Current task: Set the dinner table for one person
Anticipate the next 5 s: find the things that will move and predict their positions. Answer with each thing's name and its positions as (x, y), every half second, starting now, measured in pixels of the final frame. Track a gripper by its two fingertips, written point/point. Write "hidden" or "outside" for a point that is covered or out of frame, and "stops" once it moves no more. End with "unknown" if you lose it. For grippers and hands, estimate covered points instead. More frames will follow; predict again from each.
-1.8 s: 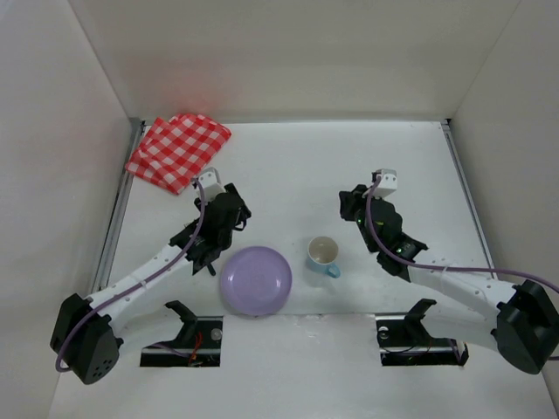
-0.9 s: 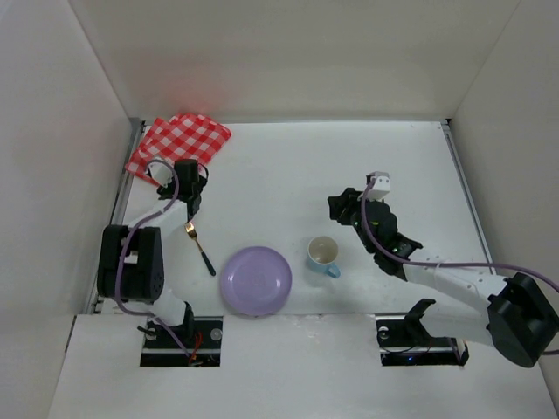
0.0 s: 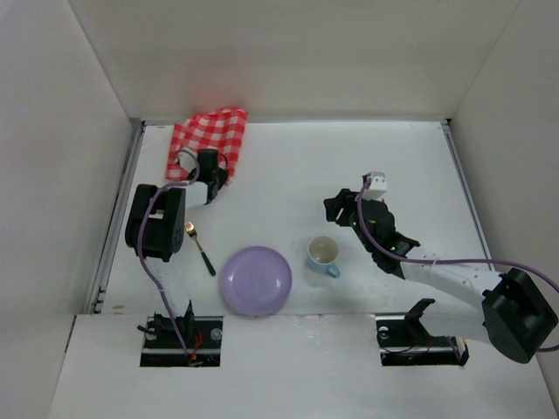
red checkered cloth: (207, 144) (270, 158) (296, 164) (296, 164) (296, 164) (292, 170) (289, 174) (290, 175) (290, 175) (291, 175) (291, 188)
robot's left gripper: (223, 176)/(224, 174) (275, 194)/(277, 192) (257, 180)/(266, 171) (226, 181)/(232, 171) (240, 169)/(244, 164) (237, 187)/(238, 186) (243, 205)/(246, 200) (241, 204)/(246, 195) (244, 201)/(247, 193) (245, 200)/(246, 196) (232, 202)/(233, 200)
robot's right gripper: (326, 199)/(341, 200) (330, 196)/(346, 197) (331, 196)/(346, 198) (330, 198)/(346, 199) (327, 200)/(343, 201) (324, 202)/(330, 201) (268, 196)/(287, 189) (258, 190)/(276, 183) (258, 186)/(262, 184) (292, 161)/(293, 161) (343, 196)/(344, 196)

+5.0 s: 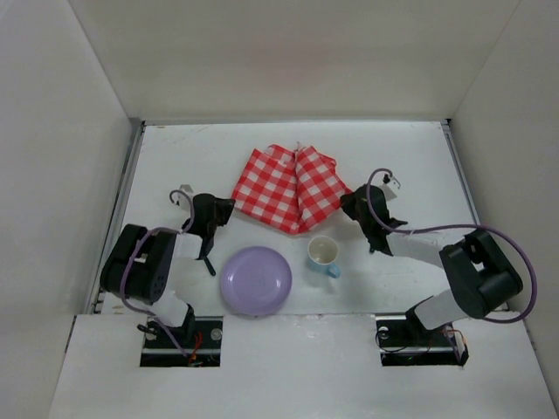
red checkered cloth: (291, 189) (292, 189) (296, 193) (301, 196) (293, 192) (287, 190) (286, 191) (286, 179) (280, 180) stops
robot's left gripper: (232, 202)/(233, 200) (218, 209)/(219, 207) (215, 219)/(219, 214) (254, 200)/(261, 194) (251, 196)/(256, 190) (249, 196)/(254, 190) (302, 199)/(305, 197) (305, 186)/(307, 185) (292, 189)/(297, 187) (250, 213)/(257, 208) (215, 220)/(221, 212)
robot's right gripper: (343, 196)/(344, 196) (356, 194)/(357, 194) (367, 211)/(367, 211) (362, 211)/(371, 217) (348, 197)/(361, 203) (316, 197)/(321, 199) (332, 180)/(338, 182) (344, 190)/(351, 193) (343, 198)/(356, 202) (340, 204)/(353, 210) (345, 207)/(346, 207)

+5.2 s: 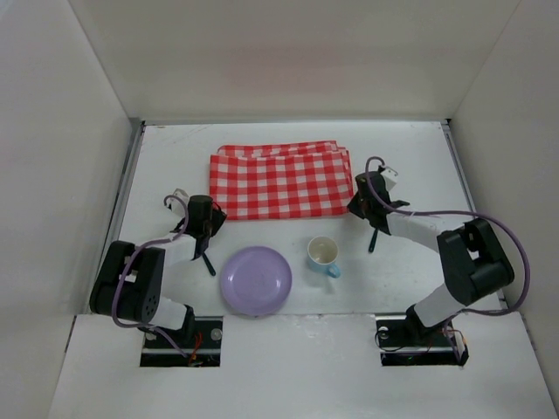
light blue mug: (323, 256) (323, 256) (323, 256) (323, 256) (323, 254) (326, 225) (331, 158) (327, 139) (326, 143) stops
robot's left gripper: (217, 219)/(222, 213) (214, 219)/(221, 210) (234, 205)/(237, 203) (233, 213)/(239, 210) (228, 214)/(237, 210) (228, 214)/(237, 210) (228, 218)/(236, 213) (226, 219)/(234, 214) stops
robot's right gripper: (351, 204)/(352, 205) (352, 207)/(365, 214) (343, 219)/(344, 219) (330, 265)/(351, 258) (325, 268)/(336, 264) (329, 254)/(332, 253) (330, 163)/(333, 163) (328, 146)/(331, 146) (323, 150)/(331, 151) (325, 141)/(344, 142) (337, 205)/(338, 205)

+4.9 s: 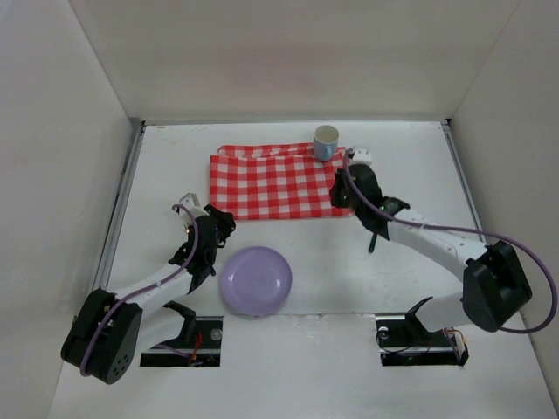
gold knife with dark handle: (378, 226) (378, 226) (376, 224) (376, 224) (376, 224) (376, 224) (376, 224) (375, 224) (374, 225) (371, 226) (362, 230)
robot's right gripper: (333, 190)/(335, 190) (374, 224)/(380, 227) (376, 233)/(385, 237) (370, 227)/(380, 230) (368, 229)/(378, 232) (355, 222)/(365, 226) (361, 235)/(369, 242) (370, 242)/(375, 250) (367, 237)/(373, 244) (362, 238)/(363, 240) (348, 241)/(350, 243)

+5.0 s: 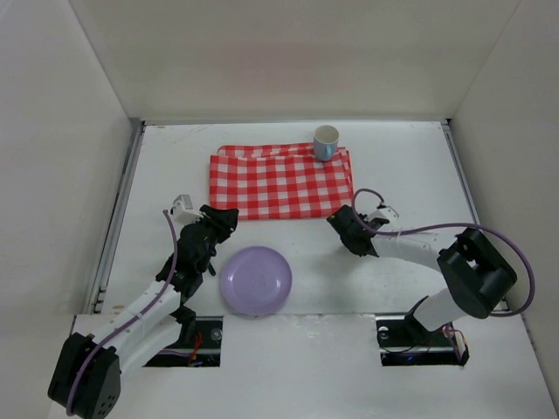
purple plate: (256, 280) (256, 280) (256, 280) (256, 280) (256, 280) (256, 280) (256, 280) (256, 280) (260, 248) (266, 210) (272, 181)
gold knife with dark handle: (363, 230) (352, 239) (345, 240) (320, 212) (314, 185) stops
robot's left gripper: (228, 214)/(235, 209) (226, 213)/(233, 208) (226, 213)/(232, 208) (225, 215)/(231, 209) (225, 217)/(232, 212) (226, 218)/(233, 213) (227, 219)/(234, 213) (226, 218)/(233, 213) (224, 214)/(229, 211) (214, 213)/(222, 207) (207, 215)/(215, 209)
robot's right gripper: (350, 240)/(352, 242) (344, 252)/(345, 253) (345, 259)/(346, 259) (317, 234)/(318, 234) (317, 202)/(318, 202) (316, 198)/(318, 198) (316, 201)/(319, 200) (311, 194)/(320, 194) (286, 264)/(297, 261) (290, 252)/(290, 252) (304, 179)/(304, 179)

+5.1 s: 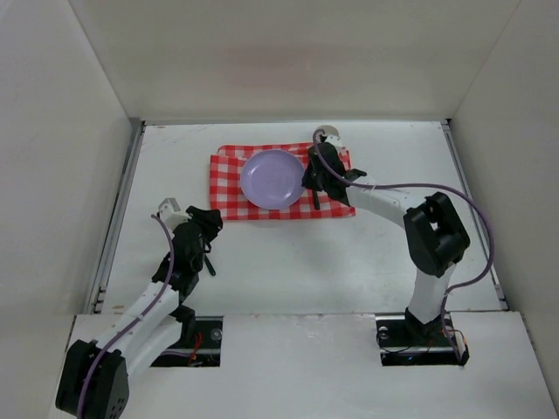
gold fork with dark handle: (201, 249) (201, 249) (201, 249) (201, 249) (201, 249) (201, 249) (201, 249) (211, 228) (236, 182) (234, 186) (234, 189)
robot's left gripper: (208, 217)/(216, 210) (210, 217)/(218, 210) (210, 217)/(218, 210) (211, 221)/(219, 215) (206, 233)/(210, 230) (201, 256)/(210, 251) (203, 260)/(207, 257) (217, 230)/(221, 228) (235, 194)/(239, 194) (232, 197)/(236, 197) (228, 197)/(238, 197)
robot's right gripper: (305, 179)/(305, 179) (308, 181)/(308, 181) (307, 185)/(307, 185) (301, 175)/(315, 178) (310, 198)/(311, 198) (319, 206)/(322, 206) (319, 205)/(323, 205) (325, 200)/(336, 201) (332, 199)/(343, 201) stops

